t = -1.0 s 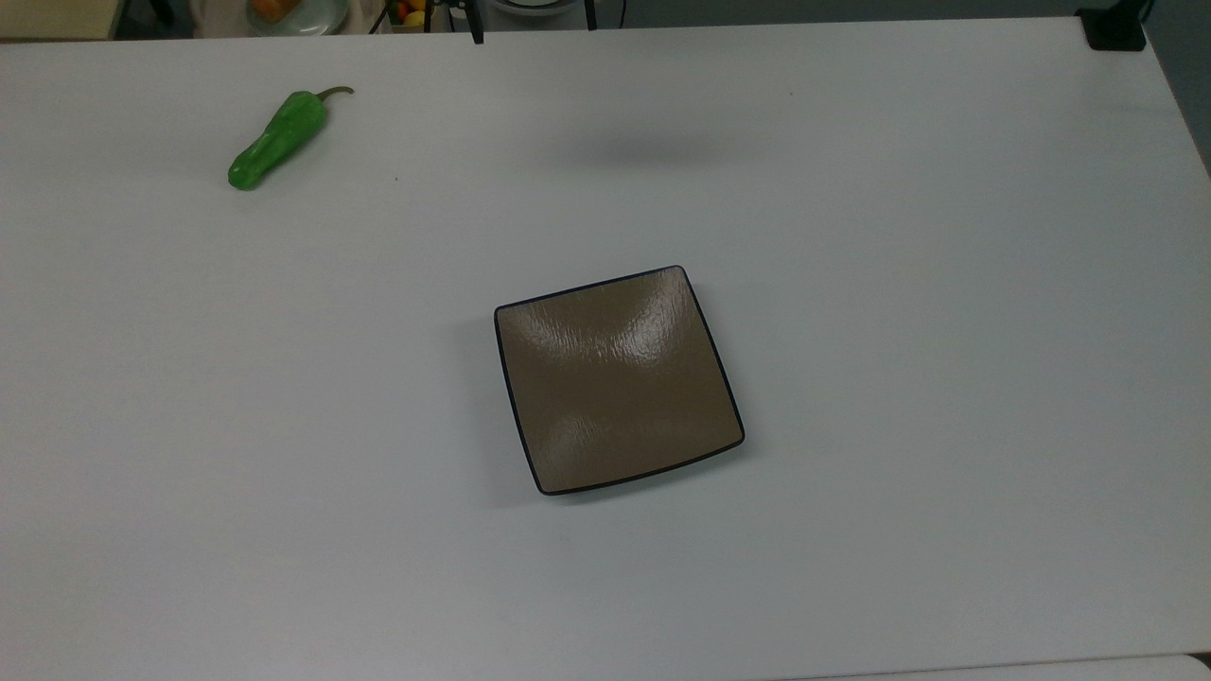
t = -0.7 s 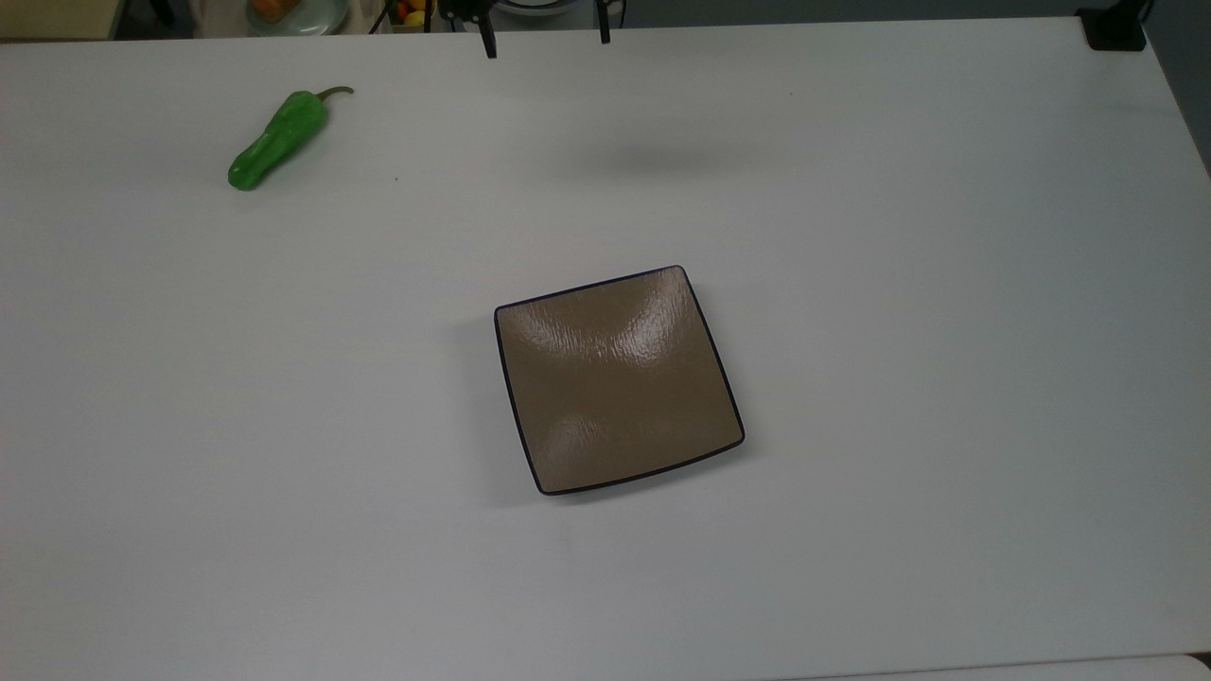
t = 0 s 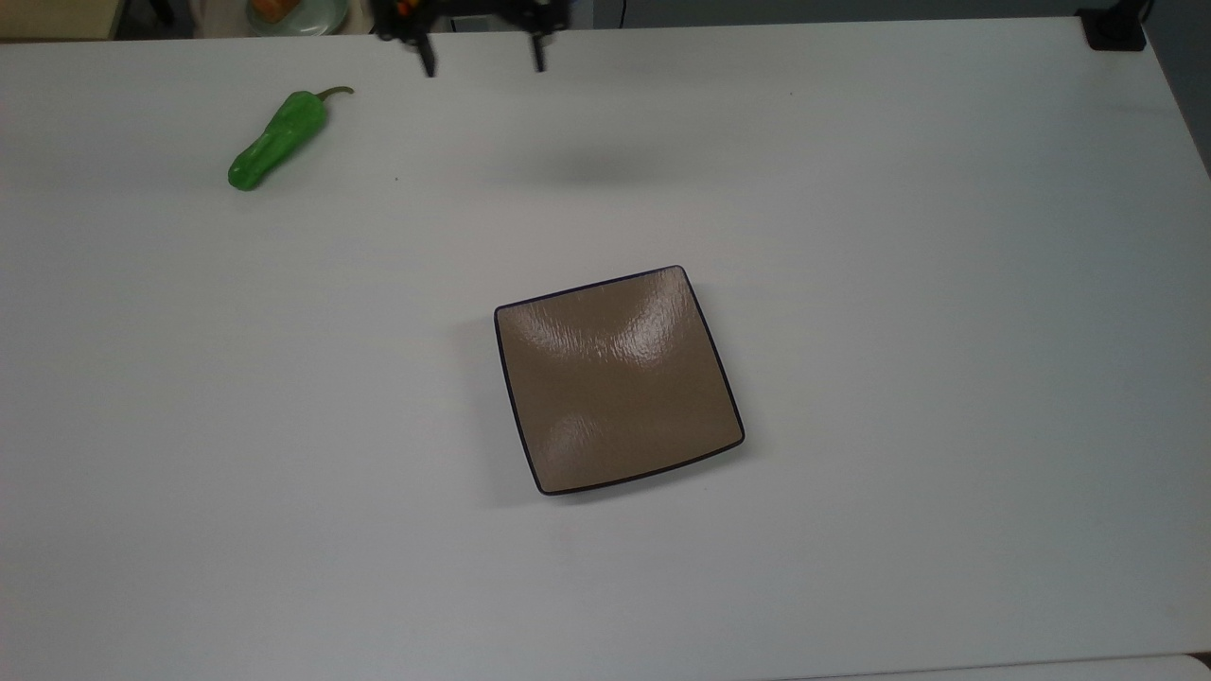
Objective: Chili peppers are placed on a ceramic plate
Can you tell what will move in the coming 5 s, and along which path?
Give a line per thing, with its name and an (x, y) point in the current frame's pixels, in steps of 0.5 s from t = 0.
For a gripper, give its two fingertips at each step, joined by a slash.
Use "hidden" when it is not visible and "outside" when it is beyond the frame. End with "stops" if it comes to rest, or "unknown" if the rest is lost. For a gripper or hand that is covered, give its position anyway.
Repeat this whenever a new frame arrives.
green chili pepper: (282, 138) (282, 138) (282, 138) (282, 138) (282, 138) (282, 138) (282, 138) (284, 136) (284, 134) (300, 130) (376, 142)
black two-finger robot gripper: (430, 76)/(541, 70) (311, 86)/(408, 100) (257, 108)/(342, 132) (231, 116)/(310, 144) (227, 127)/(304, 153) (228, 134)/(302, 156) (249, 140)/(310, 160) (267, 144)/(295, 155) (267, 142)/(296, 154) (283, 139)/(315, 151) (357, 152)/(395, 162)

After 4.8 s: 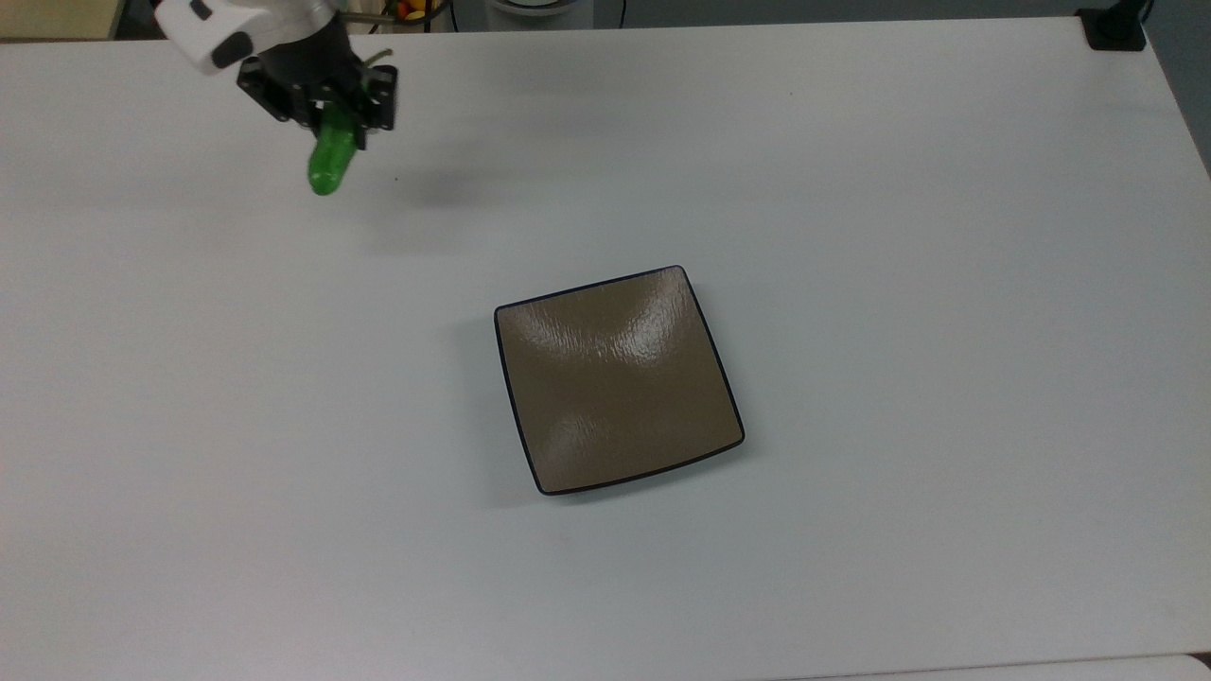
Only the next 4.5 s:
green chili pepper: (341, 129) (449, 171) (534, 268) (570, 346) (596, 379) (597, 390) stops
black two-finger robot gripper: (322, 138)/(360, 149) (428, 182)/(468, 192) (511, 272)/(549, 287) (552, 347)/(585, 366) (580, 382)/(612, 403) (567, 382)/(637, 408) (545, 287)/(638, 313) (494, 95)/(599, 121) (483, 53)/(595, 56) (484, 55)/(600, 42)

